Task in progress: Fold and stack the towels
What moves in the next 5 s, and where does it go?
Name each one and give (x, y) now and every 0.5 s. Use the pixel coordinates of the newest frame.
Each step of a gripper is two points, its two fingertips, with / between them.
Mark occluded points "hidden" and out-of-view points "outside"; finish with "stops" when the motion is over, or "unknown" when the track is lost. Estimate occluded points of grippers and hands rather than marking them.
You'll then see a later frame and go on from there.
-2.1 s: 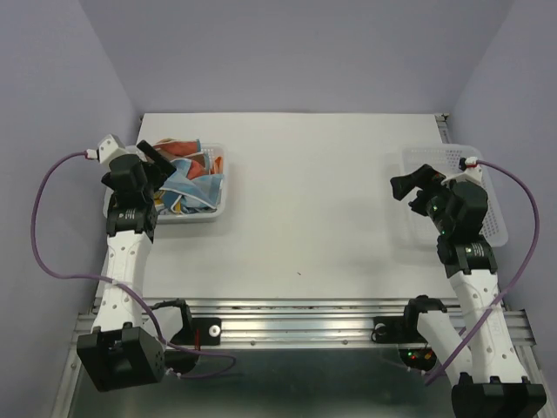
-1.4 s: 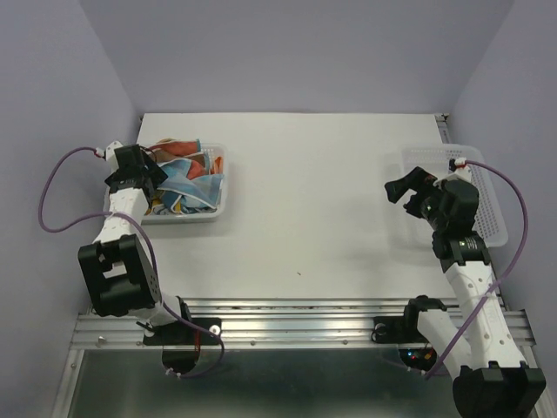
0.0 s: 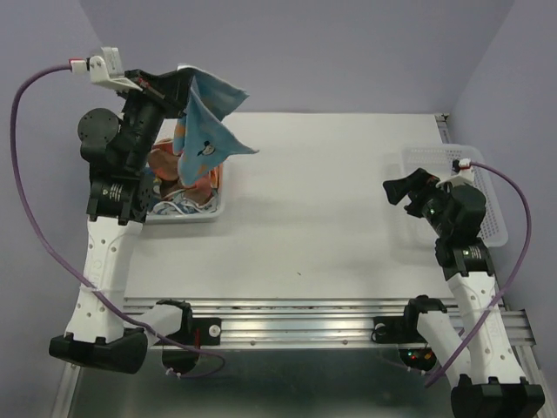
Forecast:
blue polka-dot towel: (205, 125) (323, 157) (320, 186) (319, 200) (319, 200) (319, 200) (319, 200) (315, 200) (312, 198) stops
robot's left gripper: (191, 70)/(191, 70) (321, 75)/(321, 75) (260, 133)/(280, 127) (266, 178)/(289, 175) (283, 224)/(309, 224) (288, 233)/(312, 233) (287, 234)/(310, 235) (288, 235)/(309, 235) (281, 238)/(301, 238) (284, 239)/(291, 239) (286, 233)/(286, 233)
robot's right gripper: (384, 182)/(406, 190) (392, 181)/(415, 191) (384, 188)/(407, 197) (347, 204)/(374, 210) (362, 215)/(386, 222) (366, 212)/(385, 219) (363, 215)/(375, 220) (357, 219)/(362, 221) (352, 222)/(357, 224) (351, 223)/(355, 225) (347, 220)/(348, 220)

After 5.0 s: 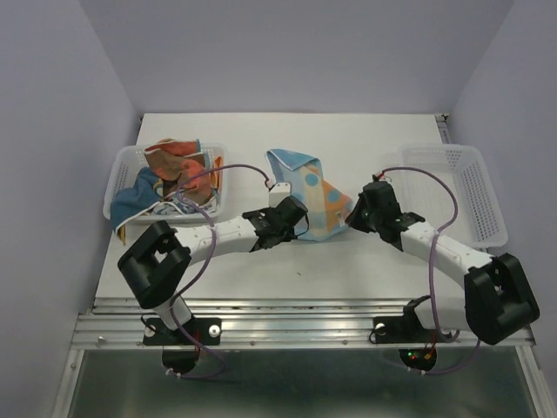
blue polka-dot towel: (312, 196) (312, 189) (317, 216) (319, 222) (308, 202) (303, 197) (303, 204) (304, 216) (304, 219) stops
robot's left gripper: (287, 231)/(287, 231) (287, 175)/(287, 175) (274, 169)/(274, 169) (277, 163)/(277, 163) (274, 133)/(274, 133) (274, 128)/(274, 128) (268, 171)/(268, 171) (268, 203)/(268, 203) (268, 220)/(268, 220) (264, 240)/(269, 238) (256, 224)/(274, 218)
robot's right gripper: (347, 219)/(348, 219) (355, 165)/(356, 165) (378, 150)/(379, 150) (375, 142)/(375, 142) (344, 135)/(345, 135) (341, 140)/(342, 140) (337, 172)/(338, 172) (340, 201)/(341, 202) (342, 222)/(343, 223) (337, 241)/(342, 243) (334, 226)/(352, 232)

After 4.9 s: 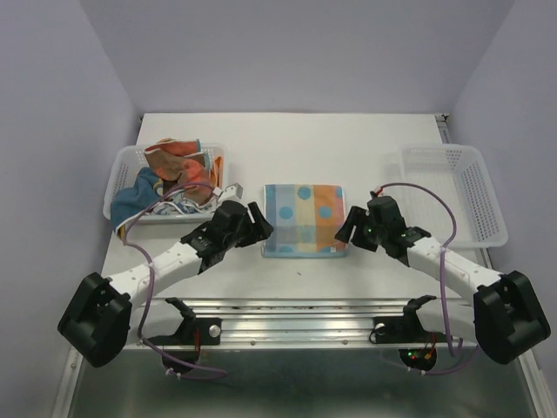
blue polka-dot towel: (305, 221) (305, 221) (305, 221) (305, 221) (305, 220) (305, 230) (304, 236) (304, 238) (304, 238) (302, 237) (328, 235)
robot's left gripper: (255, 232)/(272, 227) (258, 197)/(272, 193) (263, 188)/(269, 186) (269, 188)/(269, 188) (266, 189)/(266, 189) (264, 218)/(264, 218) (262, 241)/(262, 241) (248, 254)/(268, 248) (238, 240)/(260, 233) (233, 242)/(257, 235) (229, 243)/(253, 235)
robot's right gripper: (334, 235)/(350, 240) (338, 196)/(350, 200) (338, 188)/(345, 191) (339, 190)/(340, 190) (339, 187)/(339, 187) (344, 216)/(344, 216) (346, 241)/(346, 241) (341, 247)/(356, 252) (331, 232)/(349, 235) (335, 234)/(336, 234) (353, 218)/(353, 218)

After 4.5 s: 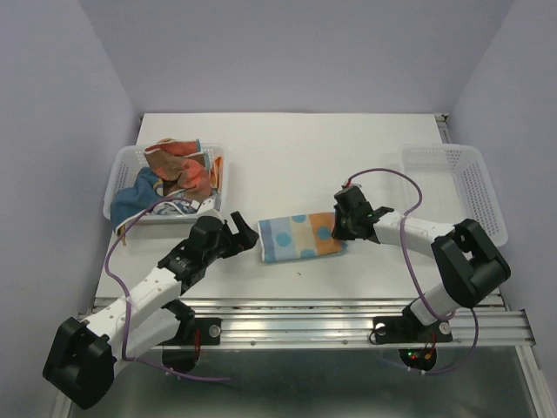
blue polka-dot towel: (302, 237) (328, 235) (354, 233) (380, 231) (392, 229) (414, 235) (429, 256) (426, 249) (435, 229) (433, 219) (433, 211)
robot's left gripper: (234, 242)/(257, 234) (229, 242)/(253, 235) (229, 235)/(253, 228) (232, 223)/(257, 215) (226, 206)/(251, 196) (229, 196)/(255, 186) (232, 194)/(258, 184) (230, 191)/(257, 183) (217, 185)/(244, 175) (214, 184)/(241, 174) (212, 184)/(239, 174)
robot's right gripper: (334, 234)/(337, 235) (353, 221)/(353, 221) (377, 204)/(377, 204) (401, 199)/(401, 199) (398, 191)/(398, 191) (432, 202)/(432, 202) (434, 224)/(434, 224) (444, 204)/(444, 204) (446, 180)/(446, 180) (433, 178)/(433, 178) (429, 176)/(429, 176)

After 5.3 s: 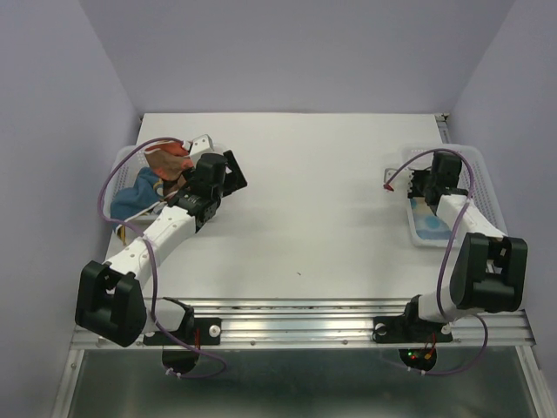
orange and brown bear towel: (179, 166) (179, 166) (179, 166) (179, 166) (179, 166) (171, 157) (235, 160) (295, 193) (306, 207) stops
robot's left gripper: (212, 185)/(239, 175) (209, 183)/(236, 171) (182, 185)/(206, 168) (139, 169)/(159, 148) (155, 156)/(156, 155) (145, 128)/(145, 128) (214, 94)/(214, 94) (286, 113)/(297, 112) (271, 159)/(298, 155) (275, 241)/(302, 240) (280, 254)/(307, 253)
robot's right gripper: (427, 177)/(427, 176) (431, 178)/(440, 150) (392, 90)/(426, 79) (333, 169)/(356, 173) (335, 171)/(359, 176) (341, 174)/(364, 178) (355, 177)/(380, 181) (364, 185)/(390, 193) (349, 206)/(376, 211) (343, 211)/(364, 213) (340, 213)/(347, 214)

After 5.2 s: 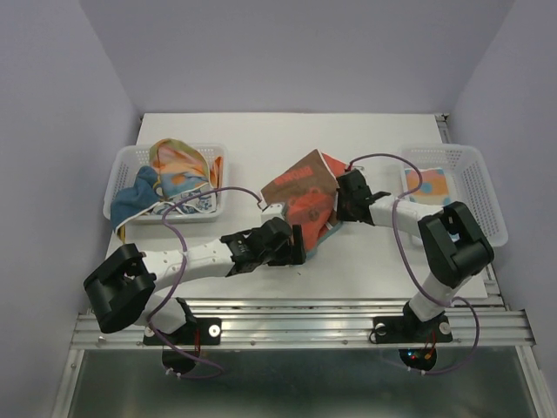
orange and brown bear towel: (305, 204) (305, 206) (305, 211) (305, 212) (305, 212) (305, 212) (310, 215) (314, 226) (308, 242) (304, 226) (301, 212)
robot's left gripper: (278, 256)/(305, 255) (270, 259)/(298, 259) (268, 263)/(292, 260) (261, 261)/(284, 256) (265, 259)/(279, 256) (279, 259)/(279, 259) (287, 236)/(287, 236) (285, 180)/(285, 180) (282, 176)/(282, 176) (264, 159)/(264, 159) (264, 150)/(264, 150)
robot's right gripper: (339, 216)/(340, 216) (344, 227)/(344, 227) (346, 243)/(346, 243) (346, 242)/(346, 242) (347, 241)/(347, 241) (347, 240)/(347, 240) (342, 215)/(342, 215) (383, 167)/(383, 167) (381, 161)/(381, 161) (350, 157)/(350, 157) (345, 149)/(345, 149)

